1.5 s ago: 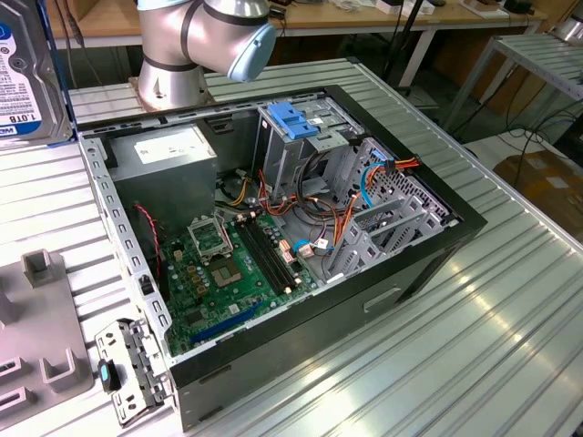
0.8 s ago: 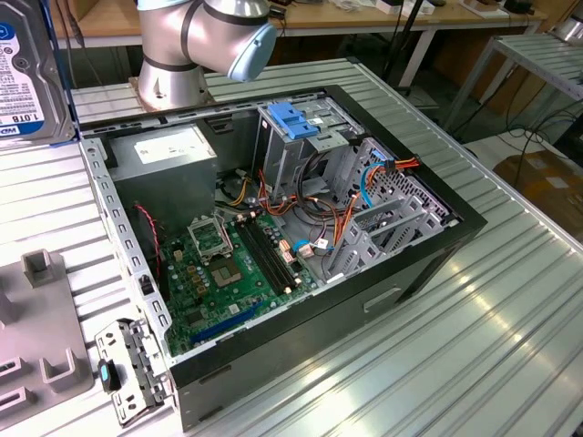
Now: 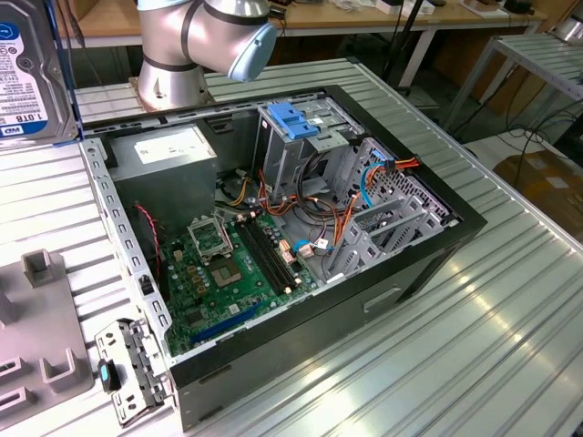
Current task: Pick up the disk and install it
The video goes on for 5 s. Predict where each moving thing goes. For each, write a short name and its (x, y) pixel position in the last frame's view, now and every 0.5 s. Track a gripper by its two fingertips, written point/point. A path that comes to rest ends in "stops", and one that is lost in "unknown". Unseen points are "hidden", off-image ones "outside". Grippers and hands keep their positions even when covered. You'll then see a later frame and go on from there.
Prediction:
hard disk in blue caddy: (5, 67) (6, 67) (7, 67) (8, 67) (10, 66) (13, 66) (15, 66) (18, 66) (22, 65) (25, 65) (29, 65)

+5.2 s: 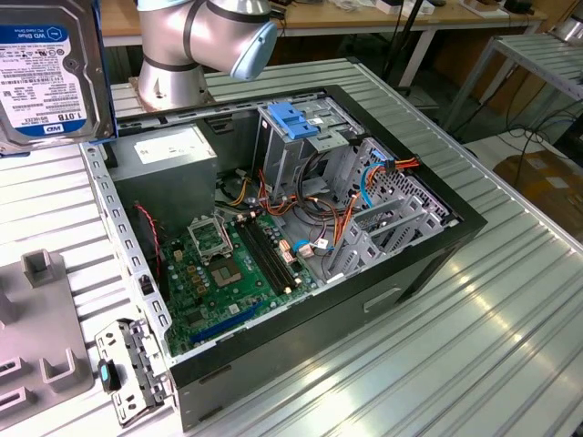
hard disk in blue caddy: (30, 65) (33, 64) (35, 64) (38, 64) (42, 64) (68, 63) (85, 62) (91, 61) (96, 61) (101, 61) (107, 61)
gripper: outside outside outside outside outside outside (38, 27)/(43, 45) (44, 27)/(50, 44) (50, 27)/(56, 44) (55, 28)/(61, 45) (58, 29)/(64, 47)

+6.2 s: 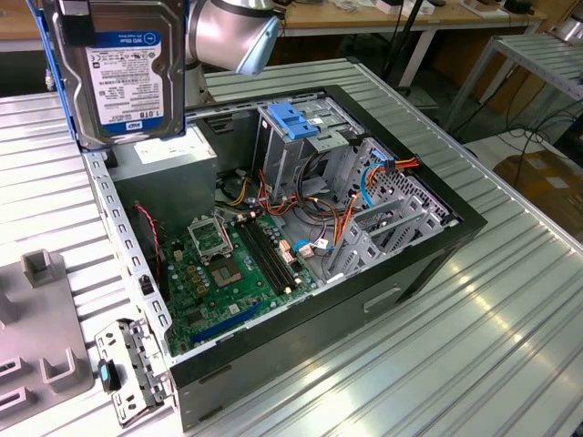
hard disk in blue caddy: (122, 62) (130, 61) (144, 60) (152, 60) (160, 59) (169, 60) (176, 60) (176, 60) (177, 61) (179, 63) (181, 65)
gripper: (78, 30)/(85, 47) (91, 29)/(98, 46) (104, 29)/(112, 45) (111, 29)/(119, 45) (120, 28)/(128, 44) (133, 30)/(142, 46) (137, 30)/(146, 46) (137, 30)/(146, 46) (137, 30)/(146, 46) (139, 32)/(148, 48) (141, 35)/(150, 52)

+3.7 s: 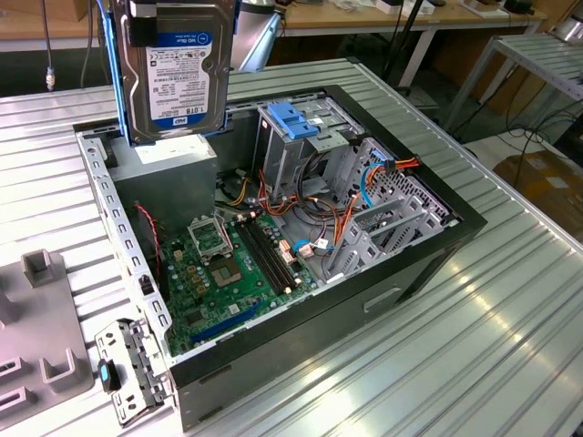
hard disk in blue caddy: (176, 60) (178, 62) (180, 64) (182, 65) (183, 67) (184, 68) (185, 69) (186, 70) (188, 71) (190, 73) (192, 74)
gripper: (137, 30)/(146, 46) (138, 31)/(147, 46) (140, 34)/(149, 50) (142, 36)/(151, 53) (144, 38)/(153, 55) (144, 39)/(154, 56) (145, 40)/(155, 57) (146, 41)/(156, 57) (148, 41)/(158, 58) (149, 42)/(159, 59) (152, 44)/(162, 61)

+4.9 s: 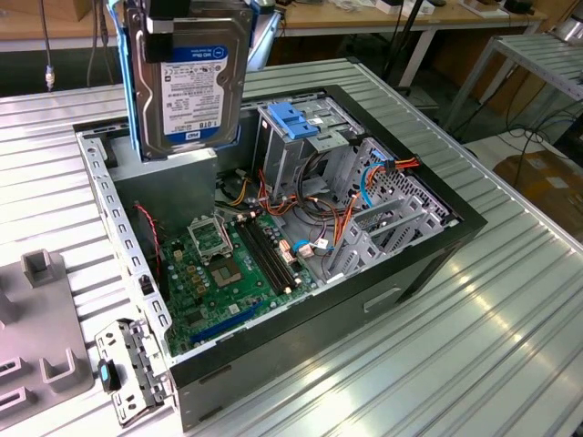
hard disk in blue caddy: (191, 74) (193, 75) (195, 77) (196, 79) (197, 81) (198, 82) (199, 84) (199, 85) stops
gripper: (151, 44)/(161, 61) (153, 45)/(163, 62) (155, 48)/(165, 65) (156, 50)/(166, 67) (157, 51)/(167, 68) (158, 52)/(169, 70) (160, 54)/(171, 72) stops

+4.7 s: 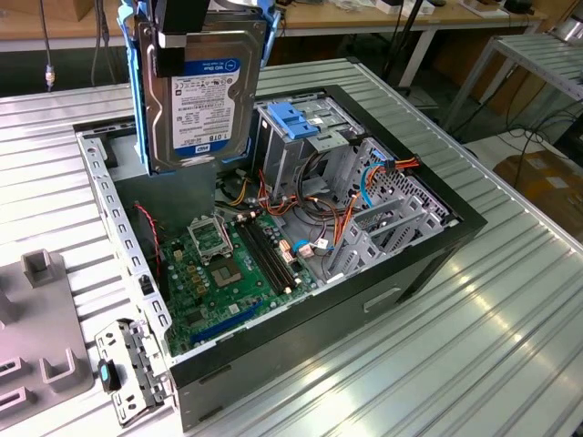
hard disk in blue caddy: (200, 87) (201, 89) (202, 90) (202, 91) (203, 92) (203, 93) (204, 94) (206, 95) (207, 96) (208, 97) (211, 100)
gripper: (162, 57)/(173, 75) (162, 57)/(173, 75) (162, 57)/(173, 75) (163, 58)/(174, 76) (165, 61)/(176, 80) (166, 63)/(178, 82) (167, 64)/(178, 82) (168, 65)/(179, 84) (169, 66)/(180, 85) stops

